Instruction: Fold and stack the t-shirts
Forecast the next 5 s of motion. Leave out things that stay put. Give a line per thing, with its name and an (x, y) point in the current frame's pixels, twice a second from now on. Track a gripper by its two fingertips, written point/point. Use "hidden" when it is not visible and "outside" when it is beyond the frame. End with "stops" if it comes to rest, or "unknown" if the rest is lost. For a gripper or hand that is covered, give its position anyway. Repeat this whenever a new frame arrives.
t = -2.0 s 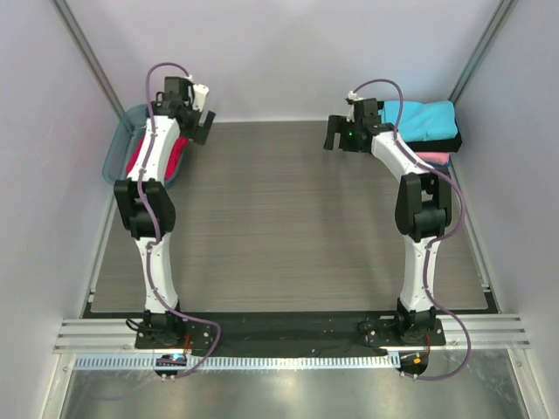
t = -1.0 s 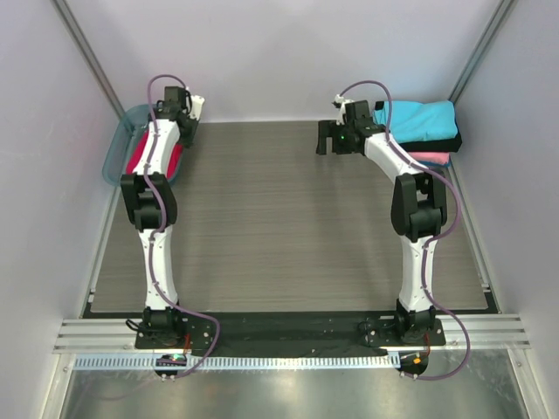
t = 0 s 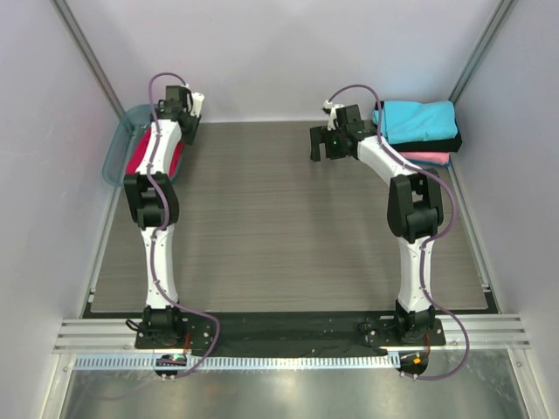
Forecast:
red t-shirt: (155, 153) (153, 152) (148, 152) (150, 151) (153, 149) (153, 150) (153, 150) (152, 149) (157, 142) (197, 112) (295, 171)
robot's left gripper: (182, 140)/(189, 142) (182, 142)/(182, 142) (177, 136)/(177, 136) (168, 114)/(168, 114) (149, 11)/(156, 14) (170, 124)/(190, 128) (164, 128)/(178, 130) (170, 139)/(173, 139) (164, 120)/(164, 120) (199, 33)/(199, 33) (259, 110)/(259, 110)
robot's right gripper: (312, 158)/(336, 154) (310, 159)/(335, 154) (308, 159)/(332, 155) (305, 163)/(328, 158) (308, 153)/(333, 143) (311, 152)/(335, 141) (308, 164)/(330, 155) (308, 164)/(331, 155) (308, 162)/(330, 153) (314, 152)/(339, 144) (348, 138)/(375, 134)

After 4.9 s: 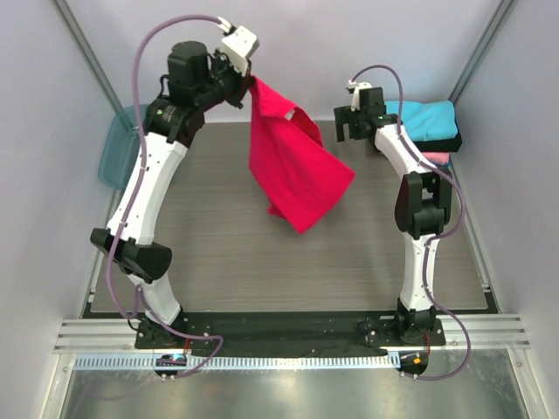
red t-shirt: (294, 163) (296, 192) (297, 198) (297, 198) (297, 197) (292, 164) (253, 136) (294, 157) (323, 171) (325, 170) (316, 177)
robot's left gripper: (254, 79)/(254, 79) (255, 161)/(257, 162) (225, 149)/(237, 153) (213, 150)/(226, 152) (218, 155)/(230, 156) (220, 180)/(232, 182) (174, 160)/(193, 165) (203, 180)/(219, 188) (249, 229)/(259, 240) (274, 195)/(284, 204) (272, 198)/(272, 198)
robot's right gripper: (340, 136)/(366, 131) (330, 155)/(350, 146) (284, 183)/(290, 166) (285, 195)/(290, 177) (290, 176)/(290, 176) (286, 111)/(286, 110) (235, 67)/(235, 67) (339, 59)/(340, 59) (349, 111)/(350, 110) (354, 111)/(355, 111) (356, 115)/(357, 114)

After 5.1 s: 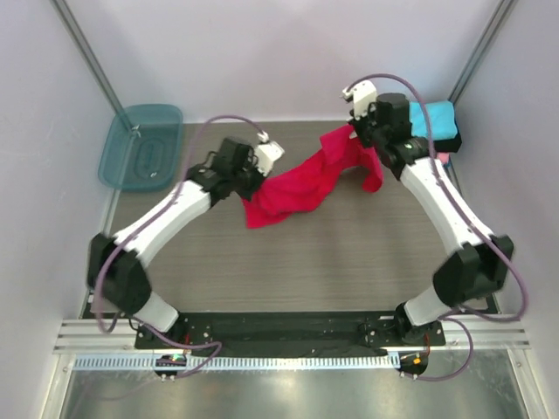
red t-shirt: (314, 179) (339, 226) (315, 236) (316, 220) (316, 220) (315, 219) (311, 220) (310, 220) (310, 220) (309, 218) (307, 215)
robot's left gripper: (258, 188)/(258, 188) (221, 205)/(221, 205) (232, 190)/(234, 191) (223, 177)/(234, 182) (231, 193)/(240, 196) (236, 189)/(236, 189) (225, 193)/(225, 193) (225, 188)/(225, 188) (228, 188)/(228, 188) stops
robot's right gripper: (360, 127)/(361, 126) (378, 157)/(379, 157) (365, 187)/(365, 187) (364, 164)/(382, 157) (357, 175)/(374, 168) (356, 174)/(372, 167) (360, 204)/(368, 197) (363, 205)/(371, 200) (364, 207)/(373, 203) (363, 211)/(371, 208) (365, 200)/(365, 200)

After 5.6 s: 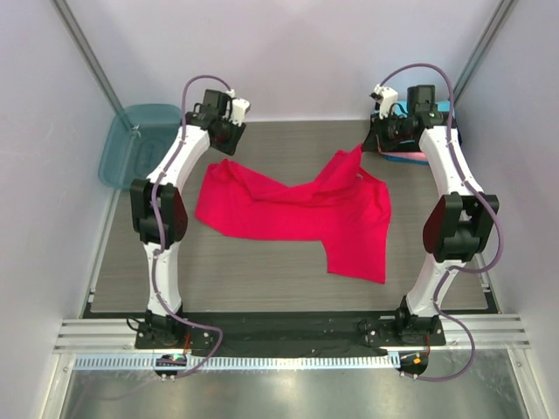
robot's left gripper: (226, 148)/(234, 152) (207, 178)/(214, 181) (211, 178)/(216, 179) (212, 173)/(216, 174) (212, 178)/(216, 179) (213, 178)/(217, 179) (218, 176)/(218, 177) (216, 170)/(217, 171) (217, 170)/(221, 171) (219, 175)/(219, 175) (218, 170)/(218, 170)
robot's right gripper: (363, 148)/(363, 148) (362, 155)/(362, 155) (361, 158)/(361, 158) (363, 158)/(363, 158) (355, 159)/(355, 159) (355, 159)/(355, 159) (353, 160)/(353, 160) (351, 160)/(351, 160) (351, 167)/(351, 167) (352, 167)/(352, 167) (352, 162)/(352, 162)

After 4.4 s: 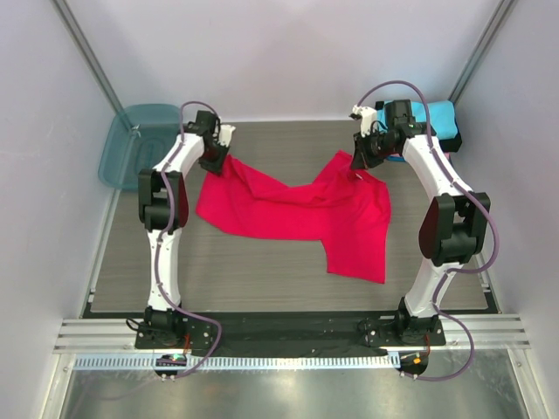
red t-shirt: (304, 211) (304, 211) (294, 193) (327, 179) (322, 205) (319, 210) (320, 208) (313, 190) (311, 183) (317, 187) (311, 166)
robot's left gripper: (218, 174)/(220, 175) (219, 173)/(219, 173) (200, 131)/(200, 131) (184, 174)/(184, 174) (200, 218)/(200, 218) (215, 213)/(215, 213) (209, 185)/(209, 185) (214, 210)/(214, 210) (220, 182)/(220, 182) (212, 163)/(212, 163) (180, 138)/(180, 138)
robot's right gripper: (352, 167)/(352, 167) (352, 164)/(352, 163) (371, 125)/(371, 125) (439, 82)/(439, 82) (432, 117)/(432, 117) (406, 129)/(406, 129) (404, 121)/(404, 121) (400, 120)/(400, 120) (400, 105)/(400, 105) (397, 111)/(397, 111) (431, 69)/(431, 68)

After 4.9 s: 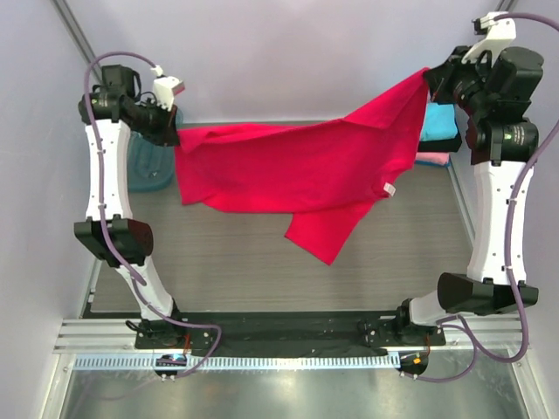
red t-shirt: (310, 166) (316, 168) (329, 189) (318, 220) (307, 226) (297, 222) (293, 216) stops
robot's left gripper: (181, 142)/(181, 142) (171, 144)/(171, 144) (121, 127)/(121, 127) (164, 145)/(164, 145) (217, 187)/(217, 187) (212, 169)/(212, 169) (193, 166)/(203, 168) (207, 171)/(208, 172) (217, 177)/(217, 177) (199, 143)/(205, 144) (195, 155)/(209, 158)
robot's right gripper: (428, 73)/(428, 73) (444, 79)/(444, 79) outside (462, 49)/(462, 49) (356, 138)/(356, 138) (355, 118)/(355, 118) (356, 122)/(356, 122) (355, 125)/(355, 125) stops

